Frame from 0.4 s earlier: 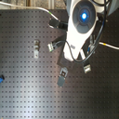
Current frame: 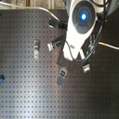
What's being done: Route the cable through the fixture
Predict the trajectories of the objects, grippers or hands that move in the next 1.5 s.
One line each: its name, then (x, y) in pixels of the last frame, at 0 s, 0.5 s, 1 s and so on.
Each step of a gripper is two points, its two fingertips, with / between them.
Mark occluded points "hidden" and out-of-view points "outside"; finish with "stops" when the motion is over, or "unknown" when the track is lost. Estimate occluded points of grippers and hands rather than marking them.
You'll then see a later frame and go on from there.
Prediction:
white cable with colored tape: (69, 36) (66, 35) (64, 32) (63, 30)
robot's right gripper: (74, 40)/(74, 38) (68, 38)/(68, 37) (69, 32)/(69, 31) (65, 31)/(66, 30)

